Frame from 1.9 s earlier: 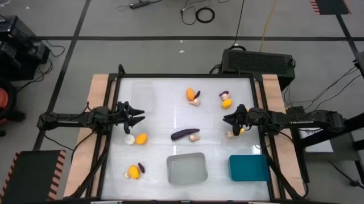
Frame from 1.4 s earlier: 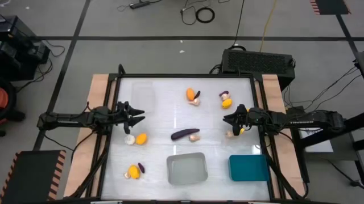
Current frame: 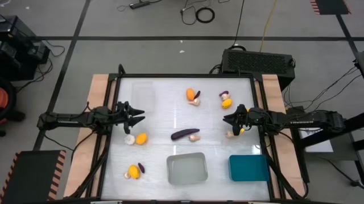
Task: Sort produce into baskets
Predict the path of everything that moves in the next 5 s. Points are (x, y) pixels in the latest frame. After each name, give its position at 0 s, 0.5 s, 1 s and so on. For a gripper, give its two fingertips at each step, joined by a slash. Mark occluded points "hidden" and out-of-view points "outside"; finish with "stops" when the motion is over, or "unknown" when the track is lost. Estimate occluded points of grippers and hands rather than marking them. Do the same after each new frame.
yellow-orange mango: (141, 139) (141, 139) (141, 139) (141, 139) (141, 139) (141, 139) (140, 139) (140, 137) (147, 126) (149, 94) (142, 94)
robot's left gripper: (145, 112)/(145, 118) (144, 110)/(145, 115) (143, 106)/(143, 110) (142, 109)/(142, 114) (141, 126)/(142, 133) (140, 129)/(142, 140) (142, 130)/(145, 141) (140, 133)/(142, 143) (149, 131)/(150, 138) (146, 89)/(149, 95) (137, 92)/(143, 96)
robot's right gripper: (223, 119)/(223, 117) (221, 116)/(222, 115) (222, 105)/(222, 103) (203, 107)/(203, 104) (200, 124)/(199, 118) (206, 129)/(205, 120) (206, 129)/(205, 120) (206, 126)/(205, 118) (206, 126)/(205, 118) (208, 123)/(209, 115) (213, 125)/(215, 117)

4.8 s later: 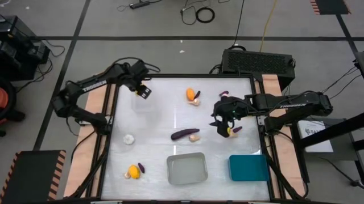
yellow-orange mango: (140, 91) (145, 98) (148, 99) stops
yellow mango: hidden hidden (250, 112) (250, 112) (250, 112) (250, 112) (250, 112) (243, 102) (221, 95) (204, 96) (179, 99)
robot's left gripper: (138, 89)/(143, 92) (138, 93)/(145, 98) (141, 82)/(150, 86) (144, 83)/(153, 88) (142, 83)/(151, 88) (142, 83)/(151, 87) (142, 83)/(151, 88) (142, 82)/(151, 88) (147, 89)/(155, 95) (157, 94)/(162, 101) (144, 90)/(152, 96)
robot's right gripper: (210, 124)/(211, 116) (214, 125)/(216, 117) (234, 116)/(237, 107) (241, 114)/(244, 103) (250, 118)/(252, 107) (250, 120)/(251, 109) (250, 116)/(250, 111) (241, 107)/(241, 101) (218, 99)/(219, 95) (203, 102)/(203, 97) (174, 100)/(175, 95)

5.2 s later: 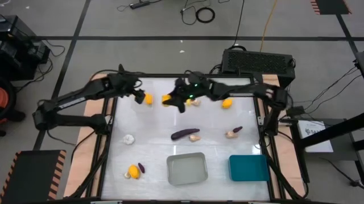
yellow mango: (167, 100) (156, 101) (146, 103) (145, 104) stops
robot's left gripper: (135, 84)/(144, 91) (126, 84)/(135, 90) (123, 86)/(132, 93) (125, 85)/(133, 92) (138, 85)/(147, 89) (166, 94)/(173, 97) (195, 103)/(201, 108) (211, 96)/(216, 105) (197, 94)/(204, 101) (186, 86)/(196, 89) (185, 94)/(195, 96)
robot's right gripper: (162, 102)/(163, 98) (141, 96)/(143, 93) (140, 97)/(145, 93) (149, 102)/(154, 97) (184, 99)/(188, 89) (203, 103)/(205, 92) (220, 126)/(220, 116) (220, 132)/(221, 123) (218, 127)/(222, 119) (216, 128)/(221, 121) (216, 129)/(220, 121)

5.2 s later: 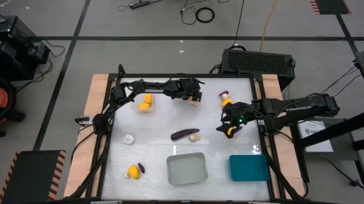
orange mango: (191, 94) (190, 93) (190, 92) (189, 91) (188, 90) hidden hidden hidden (138, 99) stops
robot's left gripper: (185, 94)/(195, 96) (184, 92)/(194, 94) (184, 90)/(194, 90) (184, 90)/(192, 90) (184, 89)/(191, 90) (166, 77)/(172, 81) (140, 89)/(146, 92) (136, 94)/(146, 99) (140, 95)/(150, 100) (143, 132)/(147, 142) (141, 162)/(134, 175)
robot's right gripper: (216, 129)/(221, 121) (216, 129)/(221, 121) (216, 129)/(221, 121) (216, 129)/(221, 121) (216, 129)/(221, 121) (215, 126)/(219, 118) (213, 125)/(216, 117) (213, 125)/(217, 117) (213, 125)/(217, 117) (210, 121)/(214, 111) (209, 120)/(212, 110)

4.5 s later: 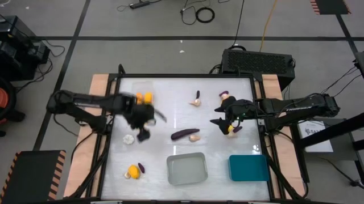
yellow mango: (134, 172) (134, 172) hidden hidden hidden hidden (159, 142) (165, 103) hidden (143, 91) (141, 90)
robot's left gripper: (144, 129)/(148, 139) (141, 161)/(134, 174) (142, 165)/(135, 178) (139, 166)/(130, 177) (139, 166)/(130, 177) (139, 168)/(132, 175) (149, 154)/(145, 161) (171, 95)/(173, 101) (149, 84)/(154, 88) (142, 87)/(148, 92) (138, 83)/(148, 89)
robot's right gripper: (210, 121)/(214, 111) (209, 120)/(212, 110) (209, 121)/(213, 110) (209, 121)/(213, 110) (209, 121)/(213, 110) (209, 121)/(213, 110) (209, 120)/(213, 110) (209, 120)/(213, 112) (210, 128)/(214, 120) (211, 128)/(216, 121) (224, 111)/(234, 108)

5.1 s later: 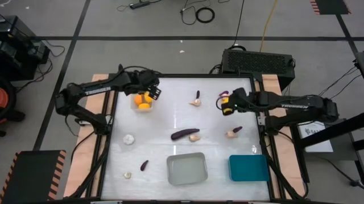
yellow mango: (227, 104) (227, 104) (226, 104) (226, 105) (221, 111) (214, 119) (196, 123) (172, 116) (149, 104) (138, 102) (136, 104)
robot's left gripper: (144, 85)/(154, 90) (152, 96)/(161, 103) (151, 99)/(161, 106) (153, 103)/(162, 110) (157, 108)/(167, 114) (173, 111)/(183, 115) (183, 115)/(191, 120) (137, 114)/(142, 125) (128, 114)/(134, 124) (132, 117)/(138, 127) (129, 129)/(137, 137)
robot's right gripper: (225, 106)/(236, 104) (224, 102)/(234, 100) (222, 106)/(232, 104) (222, 106)/(231, 104) (221, 114)/(227, 111) (212, 123)/(216, 119) (197, 129)/(200, 125) (165, 121)/(169, 118) (142, 103)/(147, 98) (151, 112)/(157, 106) (186, 131)/(187, 119)

